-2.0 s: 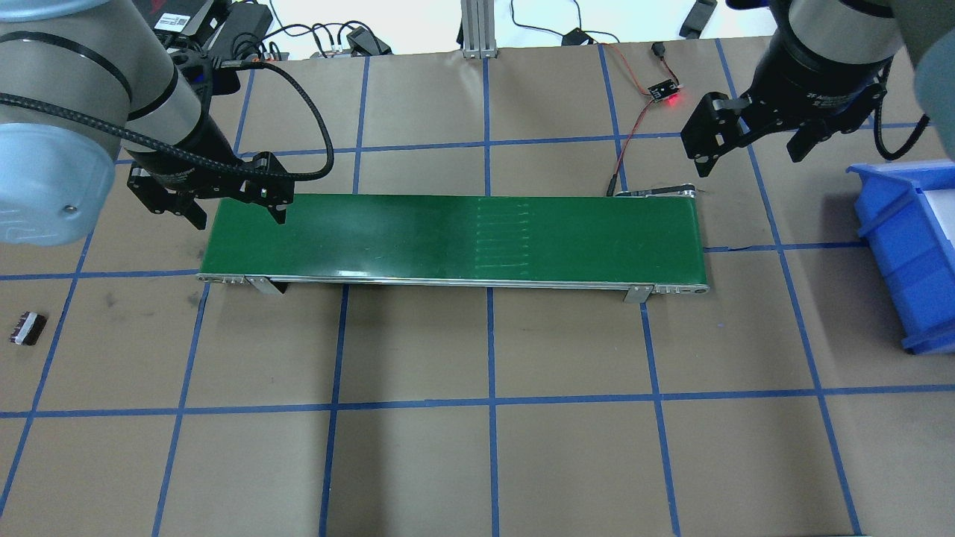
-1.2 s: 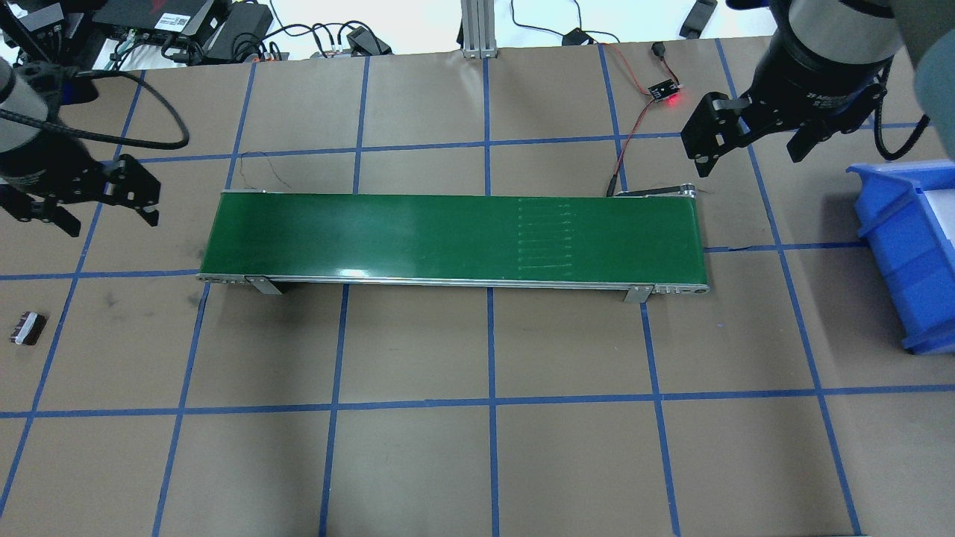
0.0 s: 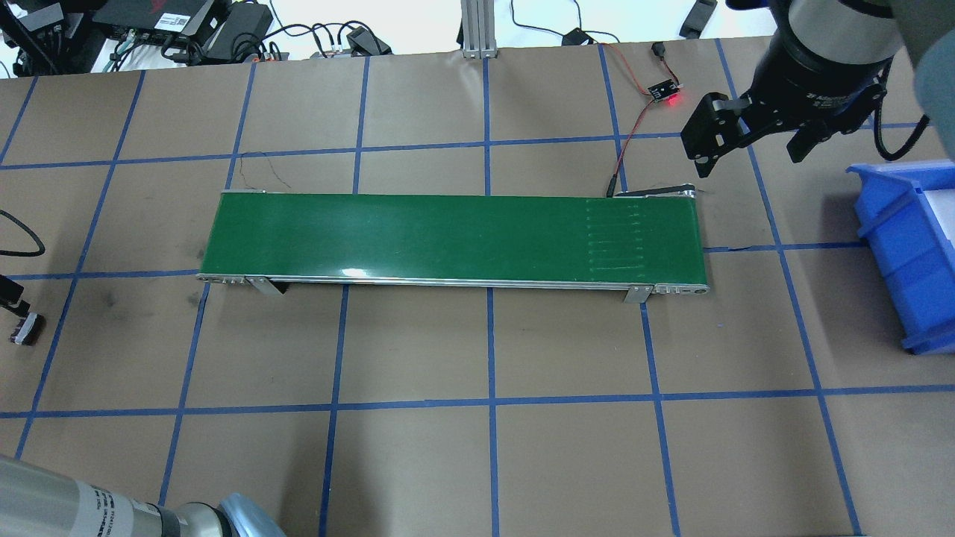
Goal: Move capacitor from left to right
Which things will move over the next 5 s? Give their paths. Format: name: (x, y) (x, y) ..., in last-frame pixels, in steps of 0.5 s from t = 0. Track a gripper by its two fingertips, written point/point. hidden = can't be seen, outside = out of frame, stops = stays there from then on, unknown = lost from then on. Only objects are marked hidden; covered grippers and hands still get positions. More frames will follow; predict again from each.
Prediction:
small black capacitor: (28, 328) (28, 328) (28, 328) (28, 328) (24, 327) (37, 280) (116, 215) (193, 206) (223, 218) (242, 226) (269, 230)
robot's left gripper: outside/(21, 308) outside/(28, 326) outside/(34, 336) outside/(35, 341) (8, 341)/(26, 342) outside/(18, 308) (99, 218)/(119, 222) (192, 218)/(210, 219) (213, 236)/(230, 237) (219, 237)/(243, 236) (179, 231)/(237, 230)
robot's right gripper: (702, 170)/(787, 157) (703, 170)/(787, 157) (703, 170)/(787, 157) (702, 170)/(787, 157) (702, 170)/(787, 157) (702, 171)/(787, 158) (695, 176)/(776, 164) (673, 191)/(745, 180) (657, 186)/(723, 177) (653, 186)/(719, 177) (644, 183)/(709, 175)

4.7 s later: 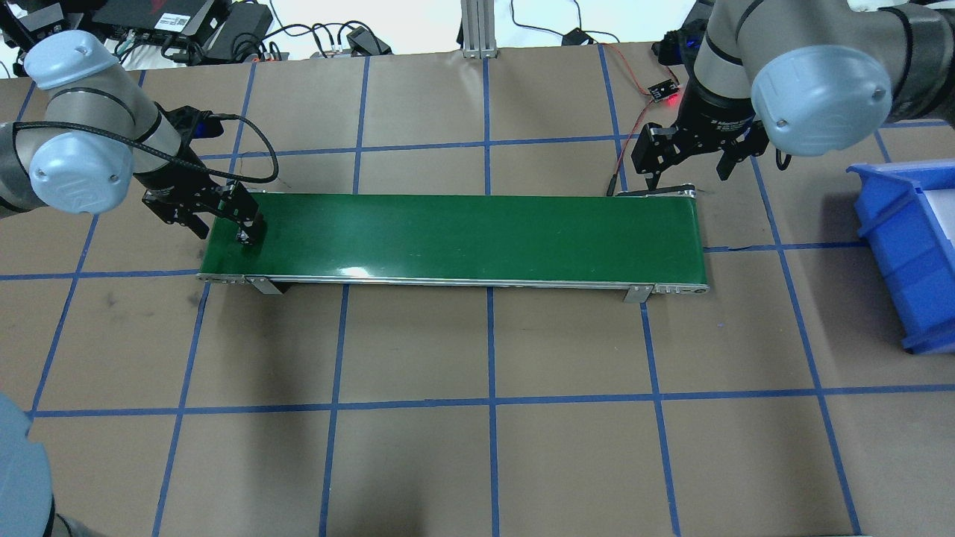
small black capacitor: (251, 230) (279, 230) (307, 230) (333, 230) (362, 230) (390, 230) (417, 230) (445, 231) (474, 231) (504, 231) (534, 231)
robot's left gripper: (209, 234)/(252, 233) (158, 230)/(221, 229) (144, 232)/(217, 235) (167, 234)/(240, 238) (168, 235)/(241, 239) (169, 234)/(241, 239) (176, 234)/(248, 238) stops
robot's right gripper: (653, 185)/(718, 176) (634, 182)/(697, 176) (611, 199)/(667, 195) (606, 205)/(662, 202) (606, 208)/(661, 204) (607, 211)/(662, 207) (605, 218)/(659, 214) (605, 219)/(659, 215) (605, 219)/(659, 215) (604, 216)/(658, 213) (595, 213)/(650, 212)

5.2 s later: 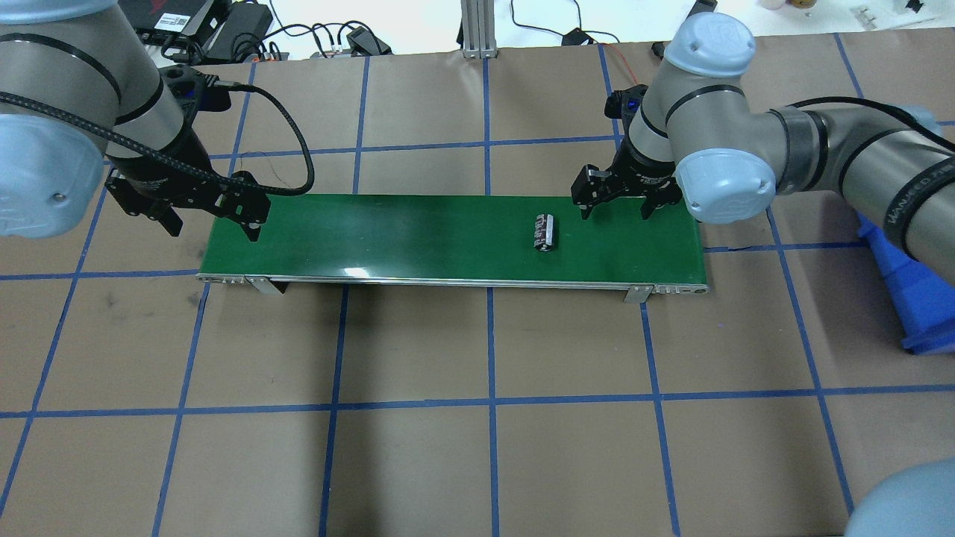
small black capacitor: (545, 231) (569, 231) (600, 233) (642, 233) (747, 209) (852, 186) (926, 177) (938, 199) (950, 221) hidden hidden
robot's left gripper: (181, 231)/(254, 235) (182, 226)/(254, 231) (182, 226)/(254, 230) (182, 226)/(254, 230) (182, 226)/(254, 230) (182, 225)/(254, 230) (183, 226)/(255, 230) (182, 226)/(254, 230) (183, 225)/(255, 230) (183, 225)/(255, 230) (205, 227)/(275, 227)
robot's right gripper: (587, 213)/(642, 214) (570, 217)/(623, 219) (582, 225)/(632, 224) (625, 235)/(645, 231) (646, 214)/(667, 210) (781, 165)/(805, 160) (943, 180)/outside outside (947, 232)/outside (949, 206)/outside (862, 162)/(931, 141)

